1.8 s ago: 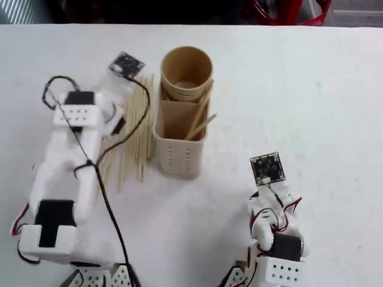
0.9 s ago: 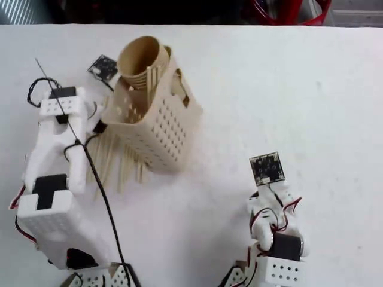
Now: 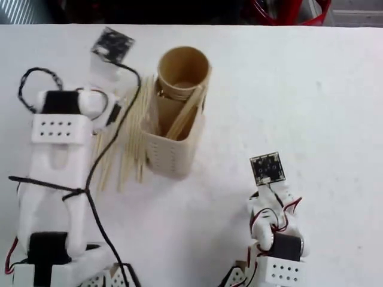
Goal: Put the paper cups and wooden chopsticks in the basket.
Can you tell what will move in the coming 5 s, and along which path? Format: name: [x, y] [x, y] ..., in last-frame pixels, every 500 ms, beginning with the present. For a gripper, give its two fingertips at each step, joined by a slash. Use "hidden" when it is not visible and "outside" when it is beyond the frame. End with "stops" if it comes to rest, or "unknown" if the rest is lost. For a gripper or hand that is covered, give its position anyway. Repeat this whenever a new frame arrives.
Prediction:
pile of wooden chopsticks: [119, 132] [119, 132] [117, 132] [105, 130] [98, 131] [93, 132] stops
wooden chopstick: [133, 128] [133, 128] [133, 128] [124, 127] [114, 122] [108, 118] [111, 118] [112, 116] [99, 83] [98, 53] [169, 56]
wooden chopstick: [100, 133] [100, 133] hidden hidden hidden [89, 134] [89, 134] [89, 134] [89, 134] [89, 134] hidden
wooden chopstick: [113, 141] [113, 141] hidden hidden hidden [98, 135] [98, 135] [98, 135] [98, 135] [98, 135] hidden
left gripper: [120, 96]/[126, 99] [101, 112]/[114, 119] [125, 123]/[141, 127] [126, 127]/[133, 129] [93, 114]/[101, 116] [85, 98]/[97, 103] [111, 102]/[123, 111] [120, 105]/[125, 110] [111, 68]/[115, 71] [105, 40]/[111, 43] [171, 48]/[178, 52]

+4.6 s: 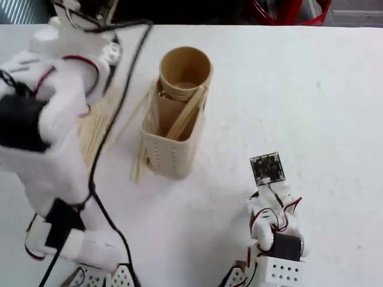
wooden chopstick: [99, 48] [186, 59] hidden hidden hidden [157, 70] [177, 67] [182, 106] [184, 122] stops
left gripper: [104, 36]/[111, 39] [187, 51]/[195, 55] [197, 48]/[204, 52] [207, 44]/[214, 49] [204, 45]/[210, 49] [161, 55]/[168, 59] [179, 48]/[187, 53] [187, 63]/[197, 70] [110, 71]/[126, 77] [67, 103]/[85, 108] [92, 124]/[106, 132]

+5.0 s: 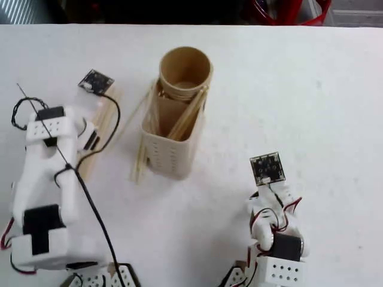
pile of wooden chopsticks: [92, 132] [96, 132] [95, 132] [94, 132] [94, 132] [97, 133] [99, 135] stops
wooden chopstick: hidden hidden hidden hidden [80, 126] [82, 126] [85, 126] [88, 126] [122, 107] [155, 88] [189, 70]
left gripper: [92, 124]/[106, 132] [99, 124]/[108, 130] [105, 121]/[109, 124] [85, 117]/[96, 120] [65, 113]/[82, 115] [74, 115]/[87, 117] [83, 117]/[92, 119] [92, 118]/[96, 121] [121, 105]/[126, 109] [151, 92]/[157, 96] [180, 80]/[187, 83]

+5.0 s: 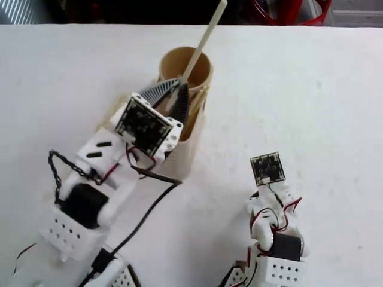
wooden chopstick: [189, 70] [175, 114] [167, 141] stops
wooden chopstick: hidden hidden hidden hidden [95, 135] [95, 135] [95, 135] [95, 135] [95, 135] [95, 128] [98, 100]
left gripper: [180, 80]/[187, 83] [140, 74]/[149, 77] [112, 78]/[122, 82] [104, 99]/[112, 103] [96, 120]/[102, 124] [91, 117]/[99, 122] [90, 115]/[100, 121] [94, 122]/[103, 128] [96, 125]/[102, 129] [96, 119]/[101, 122] [98, 95]/[103, 98]

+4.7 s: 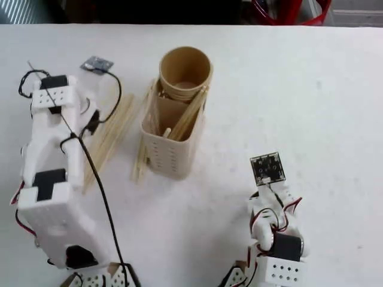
wooden chopstick: [167, 141] [167, 141] [167, 141] hidden hidden hidden [175, 143] stops
wooden chopstick: [95, 124] [101, 84] [124, 62] [172, 66] [191, 73] [183, 92] [170, 118] stops
left gripper: [96, 115]/[101, 118] [99, 82]/[105, 84] [118, 66]/[124, 68] [162, 76]/[168, 79] [180, 82]/[187, 86] [132, 82]/[145, 85] [51, 80]/[74, 81] [73, 113]/[90, 120] [88, 127]/[101, 136] [93, 128]/[105, 137] [100, 131]/[106, 135]

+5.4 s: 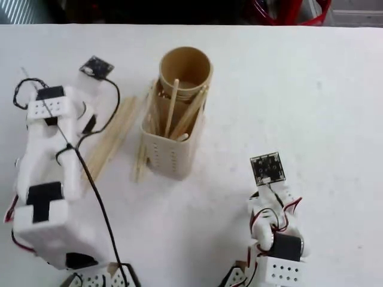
wooden chopstick: [87, 136] [99, 111] [143, 106] [185, 96] [189, 105] [183, 116] [183, 124] stops
left gripper: [98, 118]/[102, 121] [107, 92]/[113, 96] [160, 82]/[166, 88] [202, 76]/[208, 83] [205, 67]/[212, 75] [144, 78]/[156, 85] [69, 100]/[85, 105] [92, 123]/[107, 128] [98, 130]/[113, 134] [96, 130]/[111, 134] [94, 127]/[110, 131]

